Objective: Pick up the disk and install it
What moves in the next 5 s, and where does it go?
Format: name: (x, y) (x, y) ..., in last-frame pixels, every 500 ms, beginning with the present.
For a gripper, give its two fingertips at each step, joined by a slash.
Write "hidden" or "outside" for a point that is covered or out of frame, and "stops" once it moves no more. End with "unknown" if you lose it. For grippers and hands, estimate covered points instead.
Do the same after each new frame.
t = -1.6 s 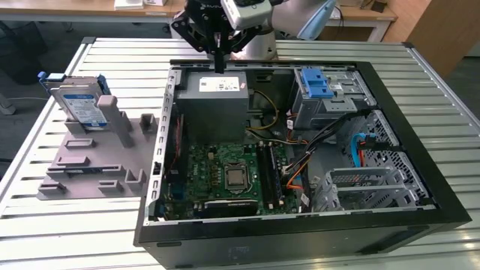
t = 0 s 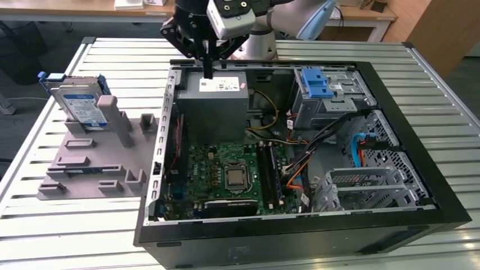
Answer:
black robot gripper: (206, 78)/(211, 78) (205, 78)/(209, 78) (203, 78)/(207, 78) (201, 78)/(205, 78) (199, 78)/(204, 78) (197, 77)/(202, 77) (196, 77)/(200, 77) (194, 77)/(199, 77) (193, 76)/(197, 76) stops

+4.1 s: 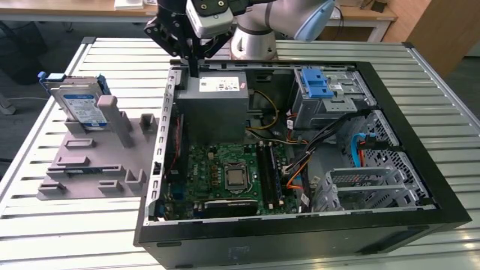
black robot gripper: (193, 76)/(197, 76) (191, 76)/(196, 76) (190, 76)/(194, 76) (189, 76)/(193, 76) (188, 76)/(192, 76) (186, 76)/(191, 76) (185, 76)/(190, 76) (184, 76)/(189, 76) (183, 76)/(188, 76) (182, 76)/(186, 76) (179, 75)/(184, 75)

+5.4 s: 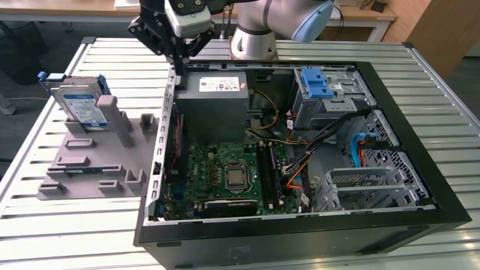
black robot gripper: (178, 75)/(182, 75) (173, 75)/(177, 75) (170, 74)/(174, 74) (169, 74)/(173, 74) (168, 74)/(172, 74) (167, 74)/(172, 74) (166, 74)/(170, 74) (164, 74)/(168, 74) (162, 74)/(166, 74) (159, 73)/(164, 73) (156, 73)/(161, 73)

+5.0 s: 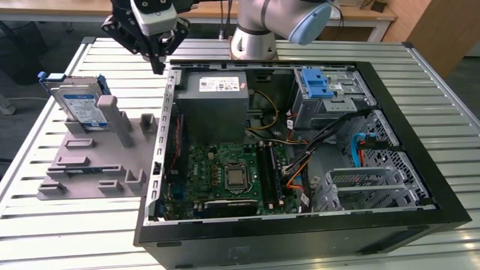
black robot gripper: (156, 73)/(161, 73) (151, 73)/(156, 73) (146, 73)/(151, 73) (141, 72)/(146, 72) (136, 72)/(141, 72) (133, 72)/(138, 72) (132, 72)/(137, 72) (130, 73)/(135, 73) stops

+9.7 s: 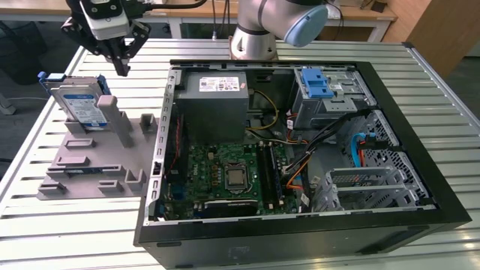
black robot gripper: (120, 75)/(125, 75) (118, 76)/(124, 76) (116, 76)/(122, 76) (114, 76)/(119, 76) (112, 76)/(117, 76) (110, 76)/(115, 76) (108, 76)/(113, 76) (102, 76)/(107, 76) (91, 74)/(96, 74) (80, 72)/(86, 72) (69, 72)/(74, 72)

